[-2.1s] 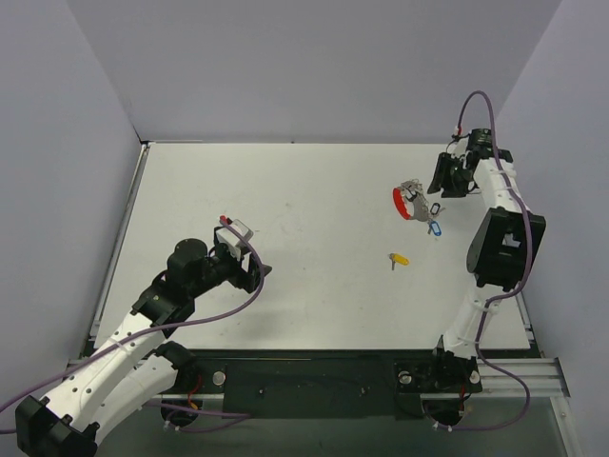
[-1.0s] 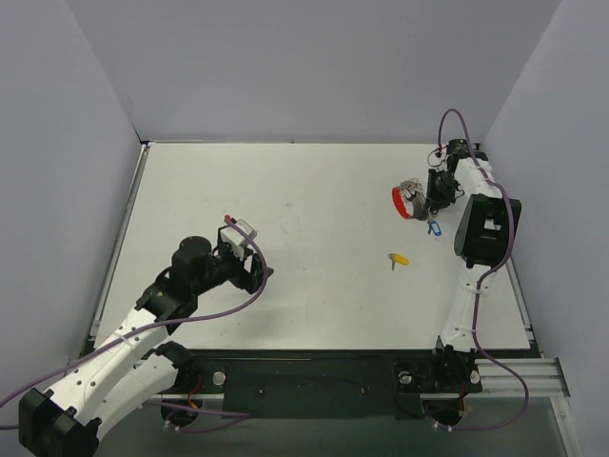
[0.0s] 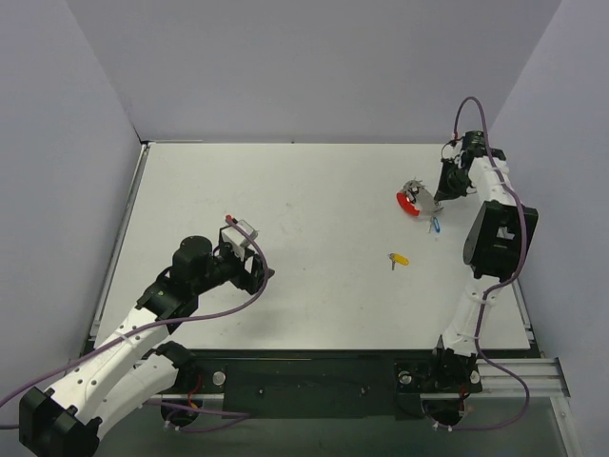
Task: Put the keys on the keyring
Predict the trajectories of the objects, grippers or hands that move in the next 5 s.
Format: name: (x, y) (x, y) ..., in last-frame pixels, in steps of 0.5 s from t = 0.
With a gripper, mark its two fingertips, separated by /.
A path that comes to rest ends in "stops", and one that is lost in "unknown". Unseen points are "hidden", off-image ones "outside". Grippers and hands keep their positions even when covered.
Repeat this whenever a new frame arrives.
metal keyring holder with red handle and tagged keys: (419, 201) (432, 202) (438, 186) (414, 172) (351, 261) (323, 299) (318, 306) (338, 295) (333, 297) stops
robot's left gripper: (254, 252)/(273, 270) (251, 246)/(271, 263) (256, 241)/(276, 257) (275, 244)/(287, 256) (271, 255)/(282, 270) (245, 265)/(260, 267) (251, 274)/(267, 274) (260, 277)/(276, 278) (267, 283)/(283, 283) (274, 281)/(291, 281) (300, 279)/(310, 281)
robot's right gripper: (436, 199)/(438, 200) (441, 180)/(444, 181) (444, 164)/(447, 164) (418, 148)/(421, 148) (341, 231)/(342, 228) (325, 298)/(323, 295) (315, 292)/(313, 290) (322, 276)/(321, 274) (309, 279)/(310, 275) (344, 292)/(348, 272) (342, 285)/(348, 270)

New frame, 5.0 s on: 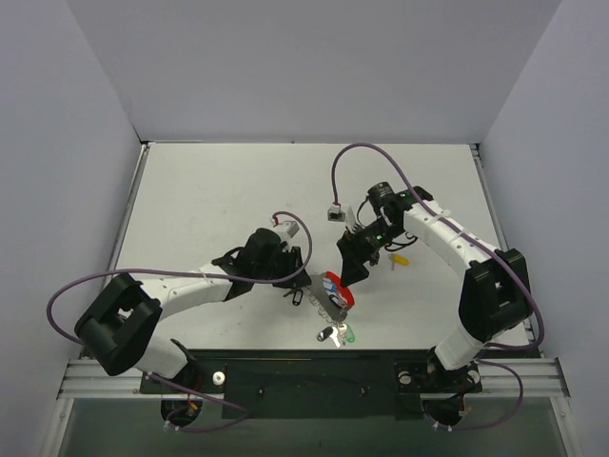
metal keyring holder with red handle and tagged keys: (330, 299) (330, 299) (330, 299) (330, 299) (330, 299) (330, 298) (325, 286) (303, 262) (309, 272) (320, 277) (325, 279)
robot's left gripper: (301, 280)/(310, 281) (300, 281)/(309, 284) (296, 274)/(305, 276) (296, 272)/(304, 272) (299, 279)/(305, 279) (304, 281)/(304, 281) (305, 261)/(305, 261) (303, 244)/(303, 244) (305, 248)/(305, 248) (318, 255)/(318, 255) (322, 259)/(322, 259)
robot's right gripper: (342, 285)/(348, 270) (343, 287)/(349, 272) (344, 287)/(349, 272) (345, 287)/(350, 272) (345, 287)/(350, 273) (345, 287)/(350, 273) (347, 289)/(350, 274) (349, 275)/(349, 255) (348, 269)/(338, 241) (336, 271)/(329, 255) (332, 269)/(327, 254)

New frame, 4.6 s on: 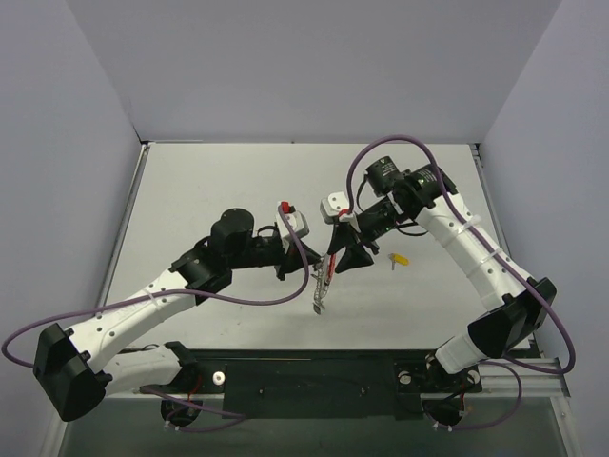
metal keyring holder with red handle and tagged keys: (324, 278) (325, 280) (318, 288) (302, 276) (300, 268) stops
robot's left gripper: (320, 258)/(320, 258) (321, 260)/(321, 260) (313, 269)/(313, 269) (295, 251)/(295, 251) (286, 236)/(286, 236) (281, 241)/(281, 241) (262, 242)/(274, 243) (285, 275)/(298, 276) (300, 279)/(314, 281) (304, 285)/(316, 288) (302, 289)/(309, 292)
robot's right gripper: (335, 270)/(329, 255) (332, 267)/(328, 252) (351, 275)/(343, 253) (364, 296)/(356, 275) (367, 299)/(360, 279) (368, 299)/(360, 279) (369, 300)/(361, 280) (368, 300)/(360, 281) (367, 302)/(359, 284) stops

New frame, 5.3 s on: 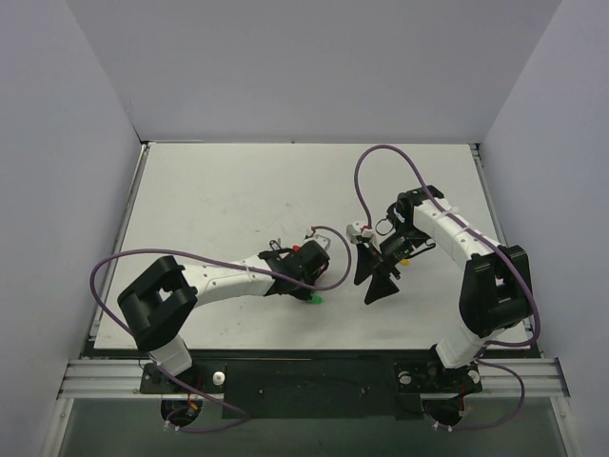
metal keyring holder with red handle and tagged keys: (299, 268) (299, 268) (299, 268) (299, 268) (299, 268) (299, 268) (299, 268) (299, 270) (299, 266) (298, 231) (318, 252)
robot's left gripper: (303, 291)/(306, 293) (302, 289)/(309, 292) (252, 266)/(281, 266) (252, 268)/(266, 261) (262, 263)/(269, 258) (265, 258)/(270, 254) (266, 259)/(271, 256) (271, 258)/(271, 258) (275, 245)/(275, 245) (293, 206)/(293, 206) (309, 241)/(309, 241)
robot's right gripper: (365, 302)/(355, 285) (365, 302)/(355, 284) (359, 307)/(350, 293) (346, 295)/(348, 283) (345, 291)/(348, 280) (345, 292)/(348, 280) (345, 292)/(348, 280) (345, 292)/(348, 280) (345, 291)/(348, 280) (352, 284)/(354, 272) (357, 278)/(360, 266)

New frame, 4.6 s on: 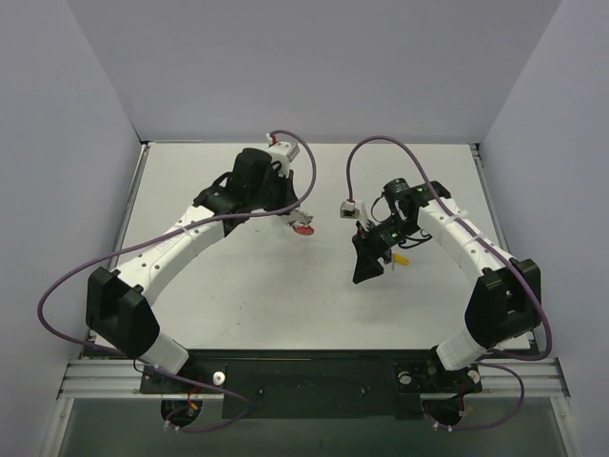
metal keyring holder with red handle and tagged keys: (298, 220) (325, 263) (321, 282) (310, 286) (301, 290) (300, 290) (301, 290) (301, 290) (302, 290) (297, 278) (292, 265)
robot's left gripper: (298, 204)/(298, 204) (309, 250)/(309, 250) (293, 276)/(293, 276) (280, 263)/(280, 263) (264, 283)/(276, 285) (251, 290)/(266, 286) (267, 297)/(271, 295) (268, 301)/(272, 299) (271, 300)/(275, 298) (275, 297)/(275, 297) (276, 280)/(276, 280)

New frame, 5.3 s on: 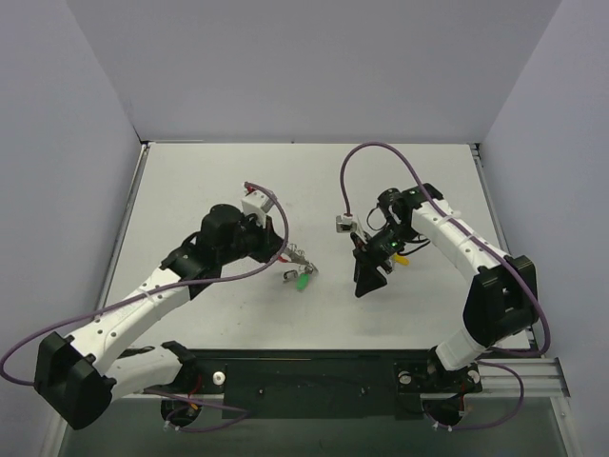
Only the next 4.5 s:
metal keyring holder with red handle and tagged keys: (289, 257) (304, 265) (319, 273) (323, 283) (325, 278) (326, 283) (326, 283) (326, 282) (319, 297) (321, 299)
robot's left gripper: (285, 243)/(285, 243) (300, 238)/(300, 238) (317, 261)/(317, 261) (323, 266)/(323, 266) (325, 266)/(325, 266) (324, 268)/(324, 268) (324, 268)/(324, 268) (325, 269)/(325, 269) (318, 284)/(318, 284) (320, 289)/(320, 289)
robot's right gripper: (356, 295)/(354, 282) (359, 266)/(348, 236) (345, 271)/(334, 251) (342, 276)/(334, 262) (337, 276)/(332, 261) (332, 276)/(328, 265) (331, 276)/(328, 266) (333, 279)/(329, 267) (355, 298)/(344, 269) (357, 299)/(342, 271)

